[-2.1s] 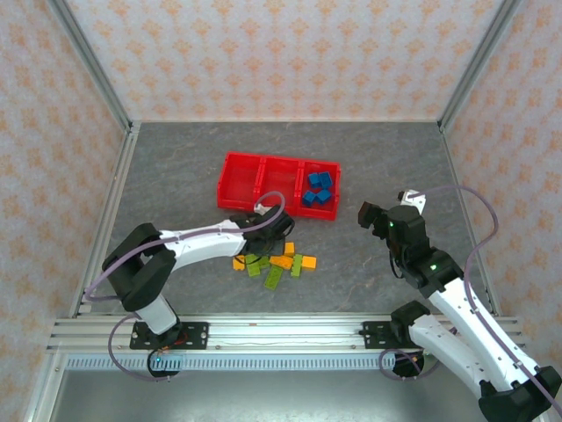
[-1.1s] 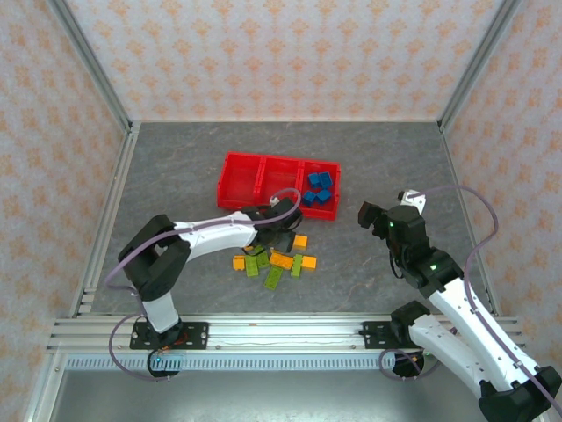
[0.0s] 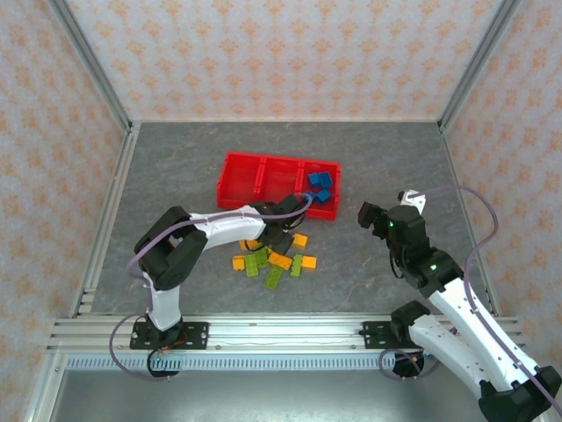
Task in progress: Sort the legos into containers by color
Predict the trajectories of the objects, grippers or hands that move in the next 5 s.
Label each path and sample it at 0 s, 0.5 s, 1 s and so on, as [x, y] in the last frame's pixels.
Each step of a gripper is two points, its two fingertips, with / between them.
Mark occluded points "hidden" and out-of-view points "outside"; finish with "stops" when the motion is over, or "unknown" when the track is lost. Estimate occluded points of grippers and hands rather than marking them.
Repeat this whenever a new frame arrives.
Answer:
small orange lego brick: [271, 246] [270, 245] hidden hidden [279, 181] hidden [284, 193] stops
robot's left gripper: [270, 237]/[282, 244] [269, 235]/[277, 240] [259, 206]/[268, 208] [272, 159]/[281, 160] [263, 163]/[288, 162] [259, 167]/[290, 169] [287, 212]/[313, 223] [286, 235]/[304, 245] [293, 238]/[306, 245] [286, 230]/[297, 235] [268, 181]/[280, 183]

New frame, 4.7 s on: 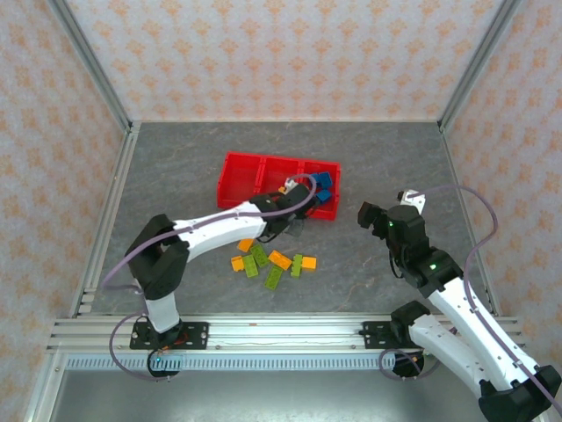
robot's left gripper: [282, 215]/[294, 220] [266, 177]/[278, 179] [264, 173]/[284, 176] [259, 167]/[289, 171] [277, 202]/[306, 212] [306, 248]/[320, 275] [302, 240]/[302, 274] [312, 252]/[305, 281] [313, 254]/[308, 278] [314, 255]/[311, 272] [316, 255]/[314, 267]

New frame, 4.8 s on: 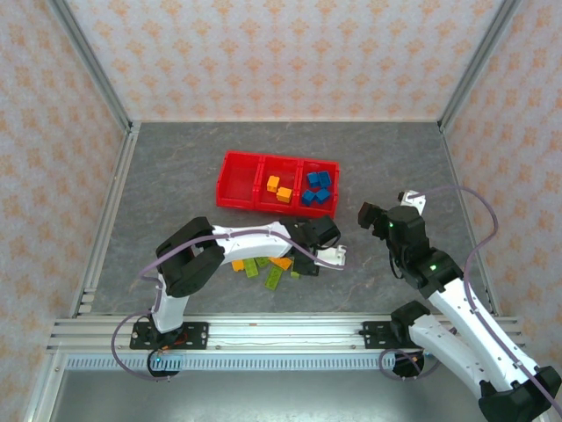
robot's left gripper: [316, 254]/[313, 268] [314, 251]/[313, 261] [294, 192]/[299, 200] [274, 162]/[281, 167] [270, 157]/[289, 165] [253, 147]/[284, 154] [234, 171]/[265, 173] [258, 229]/[288, 226] [277, 262]/[300, 258] [288, 272]/[309, 269] [292, 268]/[305, 266]

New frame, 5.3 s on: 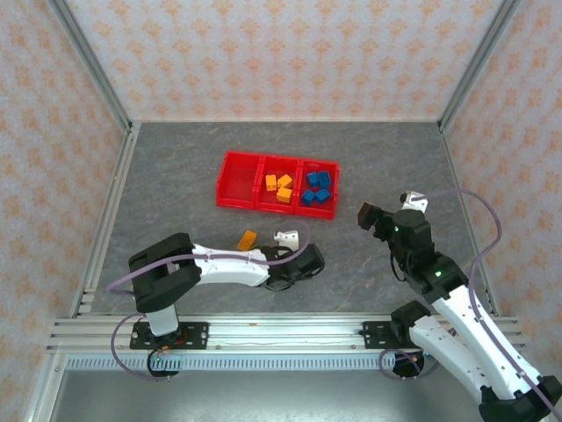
robot's left gripper: [297, 265]/[301, 264] [296, 224]/[302, 223] [262, 166]/[267, 166] [239, 158]/[244, 157] [234, 172]/[243, 171] [219, 157]/[244, 154] [227, 191]/[260, 192] [233, 229]/[259, 232] [237, 238]/[259, 242] [243, 240]/[257, 243] [239, 224]/[247, 225]

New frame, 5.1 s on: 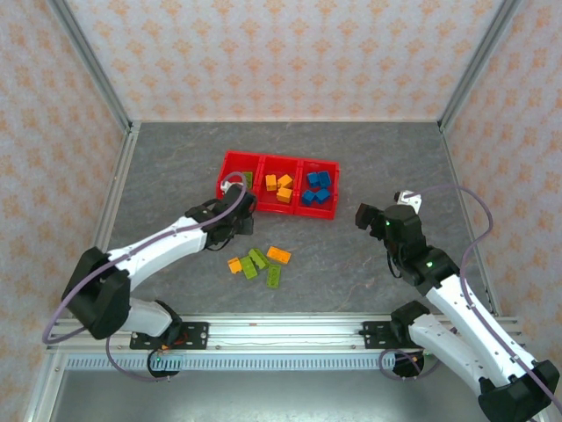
robot's left gripper: [236, 217]/[245, 218] [253, 175]/[261, 175] [271, 173]/[279, 173] [260, 175]/[276, 175] [241, 165]/[273, 164] [215, 231]/[241, 226] [216, 264]/[235, 259] [225, 266]/[241, 260] [225, 264]/[235, 261] [226, 260]/[234, 257] [244, 208]/[252, 207]

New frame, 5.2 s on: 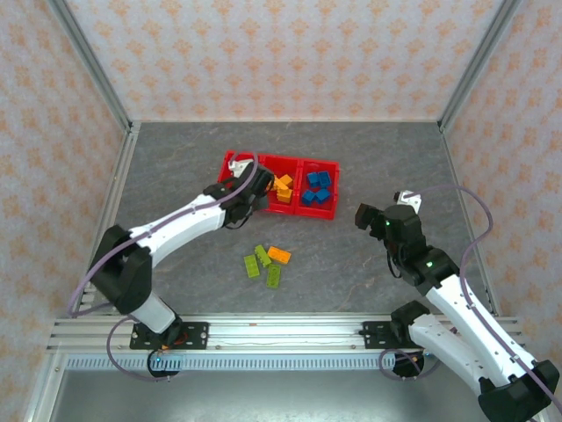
robot's left gripper: [248, 195]/[257, 194] [267, 183]/[275, 183] [263, 185]/[284, 186] [252, 185]/[282, 186] [251, 233]/[278, 236] [240, 262]/[264, 262] [238, 270]/[259, 269] [239, 271]/[256, 271] [237, 269]/[247, 268] [213, 236]/[221, 233] [222, 198]/[229, 197]
robot's right gripper: [366, 207]/[398, 217] [366, 207]/[398, 217] [366, 208]/[398, 217] [365, 208]/[397, 218] [365, 208]/[397, 218] [365, 208]/[397, 218] [365, 208]/[397, 218] [365, 208]/[397, 218] [365, 208]/[397, 218] [364, 209]/[396, 218] [326, 229]/[355, 228]

